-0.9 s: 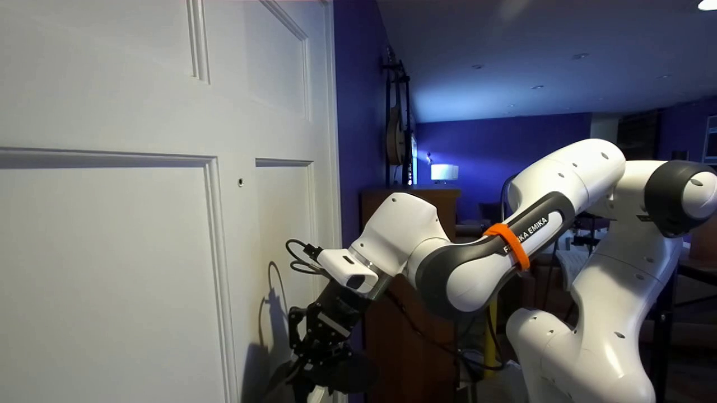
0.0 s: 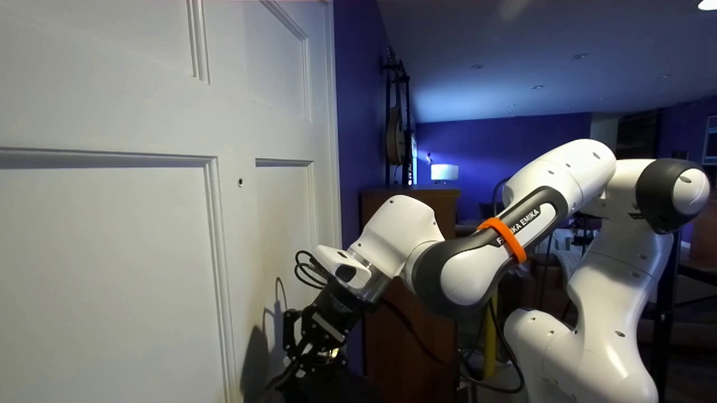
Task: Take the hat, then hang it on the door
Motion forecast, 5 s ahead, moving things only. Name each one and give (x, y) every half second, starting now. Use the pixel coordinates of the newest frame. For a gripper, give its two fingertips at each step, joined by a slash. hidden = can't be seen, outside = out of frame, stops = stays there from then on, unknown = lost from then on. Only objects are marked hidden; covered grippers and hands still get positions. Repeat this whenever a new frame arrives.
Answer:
dark baseball cap: (309, 402) (295, 402) (305, 402) (328, 402) (333, 400) (326, 384) (317, 366) (311, 372) (306, 382) (301, 392) (292, 400)
gripper: (281, 381)/(282, 382) (272, 393)/(274, 395) outside (298, 395)/(299, 396) (303, 381)/(304, 382) (301, 366)/(303, 368) (293, 344)/(295, 345) (280, 347)/(282, 348) (271, 372)/(273, 373) (273, 387)/(275, 388) (276, 396)/(281, 399)

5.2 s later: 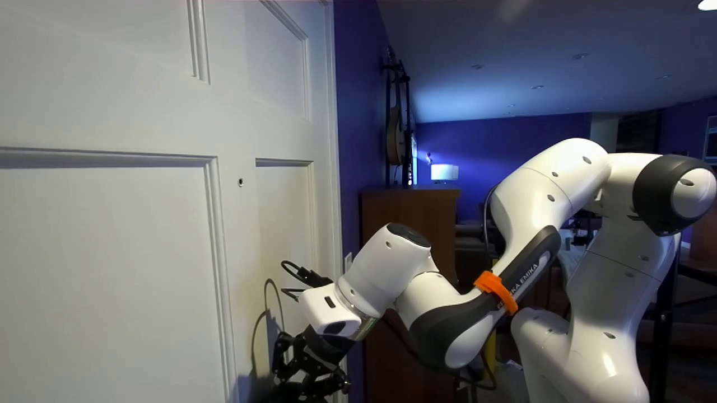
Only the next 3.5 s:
gripper: (272, 393)/(286, 402) (264, 382)/outside (262, 380)/outside (260, 384)/outside (283, 389)/outside (325, 365)/(364, 401) (348, 327)/(383, 359) (361, 297)/(392, 327)

